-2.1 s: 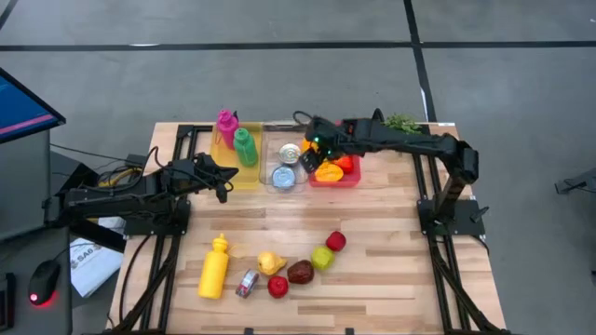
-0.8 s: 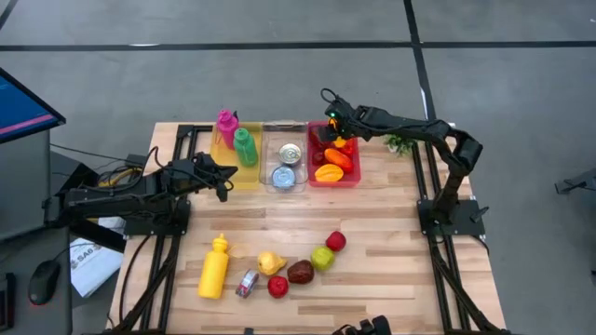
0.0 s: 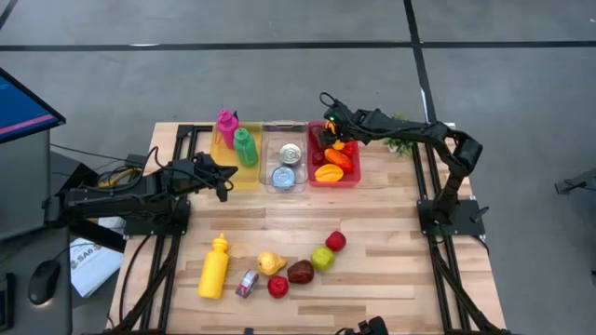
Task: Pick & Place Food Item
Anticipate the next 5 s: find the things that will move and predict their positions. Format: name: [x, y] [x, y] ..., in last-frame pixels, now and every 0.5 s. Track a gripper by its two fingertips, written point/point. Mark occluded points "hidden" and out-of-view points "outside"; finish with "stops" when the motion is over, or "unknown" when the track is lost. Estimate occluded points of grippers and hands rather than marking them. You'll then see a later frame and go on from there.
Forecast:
robot's right gripper: [328, 135]/[340, 131] [324, 137]/[342, 131] [314, 138]/[332, 132] [315, 130]/[333, 122] [318, 145]/[337, 134] [317, 169]/[335, 156] [308, 185]/[323, 168] [303, 189]/[318, 173] [292, 185]/[307, 169] [287, 195]/[301, 179] [287, 205]/[301, 188]

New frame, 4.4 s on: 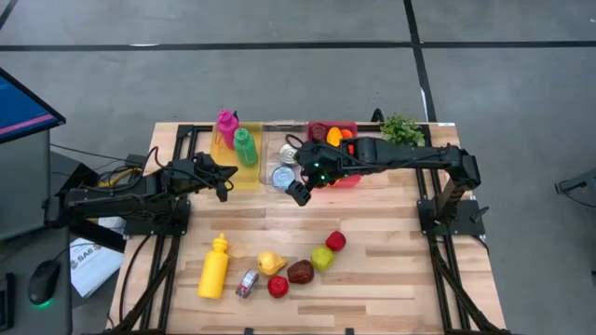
round crimson fruit: [335, 241] [335, 241] [335, 241] [335, 241] [335, 241] [335, 241] [335, 241] [336, 241] [336, 242] [336, 233] [329, 192]
robot's right gripper: [287, 191]/[301, 175] [287, 204]/[301, 187] [299, 205]/[319, 193] [313, 204]/[335, 195] [324, 209]/[347, 203] [322, 224]/[346, 223] [326, 237]/[349, 238] [325, 239]/[347, 242] [328, 239]/[346, 241] [326, 237]/[342, 238] [321, 204]/[338, 203]

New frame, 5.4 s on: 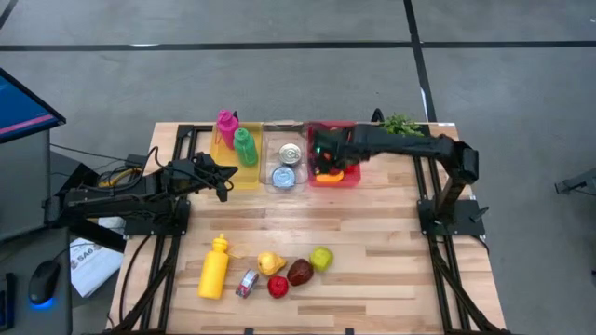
round crimson fruit: [323, 160] [336, 132] [345, 114] [348, 108] [334, 118] [327, 131] [324, 138] [322, 143] [320, 151] [318, 161] [318, 161]
robot's right gripper: [323, 167]/[339, 162] [335, 140]/[346, 129] [340, 121]/[347, 108] [342, 114]/[350, 103] [328, 122]/[336, 112] [318, 135]/[326, 125] [321, 149]/[330, 139] [315, 150]/[323, 140] [313, 153]/[325, 139] [322, 153]/[333, 137] [322, 155]/[333, 139]

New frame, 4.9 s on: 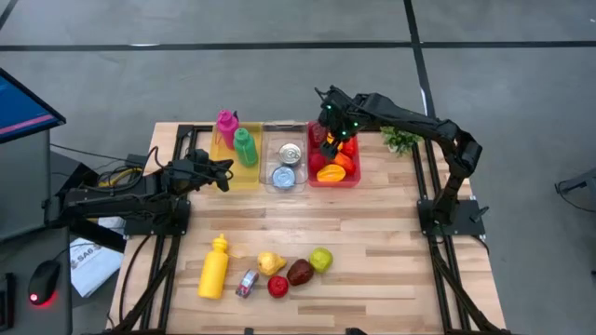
robot's left gripper: [233, 160]/[233, 160] [233, 160]/[233, 160] [240, 172]/[240, 172] [242, 172]/[242, 172] [244, 178]/[244, 178] [244, 179]/[244, 179] [244, 179]/[244, 179] [244, 179]/[244, 179] [250, 168]/[250, 168] [270, 172]/[270, 172] [265, 180]/[265, 180]
robot's right gripper: [320, 152]/[331, 136] [318, 163]/[329, 151] [304, 168]/[313, 156] [314, 161]/[316, 154] [318, 141]/[319, 140] [323, 143]/[323, 143] [348, 144]/[348, 144] [375, 132]/[375, 132] [372, 130]/[372, 130] [372, 122]/[372, 122] [377, 118]/[377, 118]

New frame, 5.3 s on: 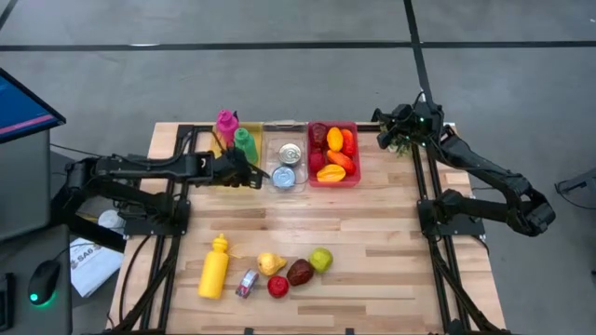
robot's left gripper: [255, 175]/[255, 175] [261, 173]/[261, 173] [270, 198]/[270, 198] [247, 216]/[247, 216] [236, 217]/[236, 217] [234, 218]/[234, 218] [232, 218]/[235, 218] [225, 219]/[242, 219] [222, 224]/[240, 226] [220, 229]/[237, 231] [217, 236]/[234, 237]
robot's right gripper: [380, 115]/[380, 115] [379, 106]/[379, 106] stops

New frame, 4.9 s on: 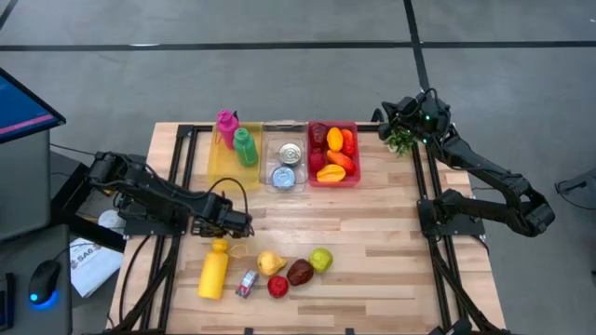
yellow bottle: [214, 269] [215, 270] [216, 270] [216, 271] [217, 271] [218, 271] [219, 271] [219, 270] [220, 263] [225, 242] [234, 221]
robot's left gripper: [218, 235]/[235, 236] [216, 237]/[233, 238] [217, 238]/[233, 238] [220, 238]/[231, 238] [222, 238]/[228, 238] [223, 238]/[227, 238] [224, 238]/[227, 238] [224, 237]/[227, 237] [225, 232]/[228, 232] [226, 210]/[228, 210] [228, 181]/[230, 180]

